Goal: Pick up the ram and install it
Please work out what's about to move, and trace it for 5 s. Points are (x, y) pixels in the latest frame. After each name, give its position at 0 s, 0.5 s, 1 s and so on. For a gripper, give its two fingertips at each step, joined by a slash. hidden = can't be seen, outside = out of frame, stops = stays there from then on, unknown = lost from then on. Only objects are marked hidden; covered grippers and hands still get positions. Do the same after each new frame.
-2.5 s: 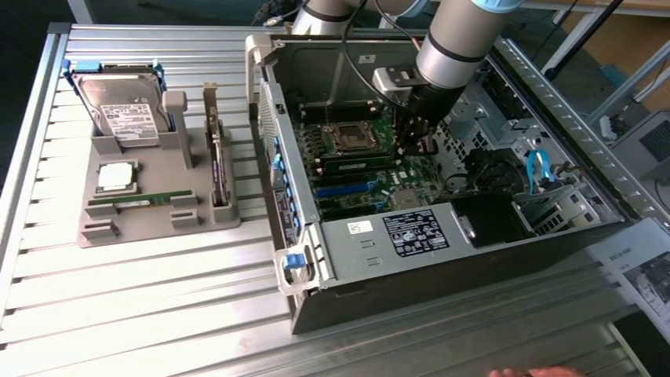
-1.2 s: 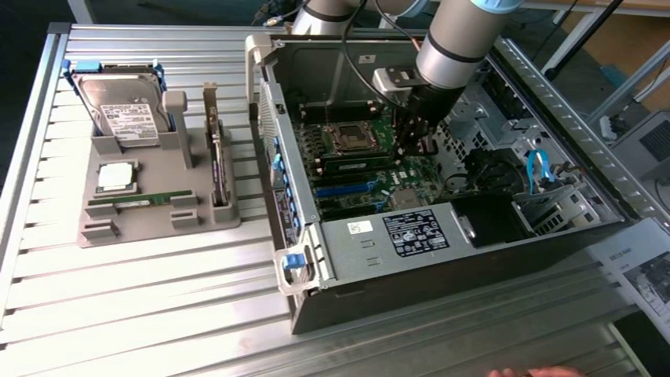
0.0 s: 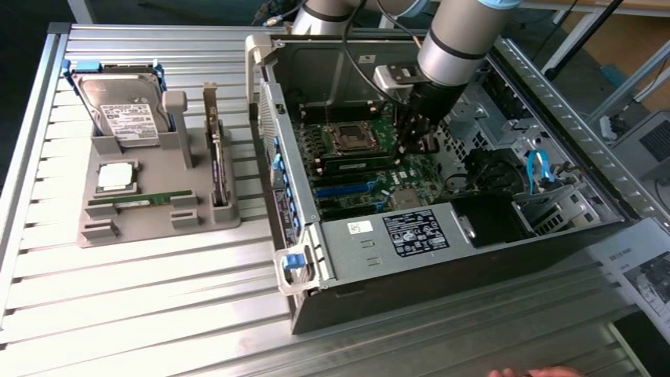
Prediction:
gripper: (387, 166)/(388, 166) (389, 163)/(389, 163) (390, 160)/(390, 160) (391, 157)/(391, 157) (391, 157)/(391, 157) (388, 157)/(388, 158) (380, 158)/(380, 158) (373, 159)/(373, 159) (366, 160)/(366, 160) (360, 160)/(360, 160) (357, 161)/(357, 161)

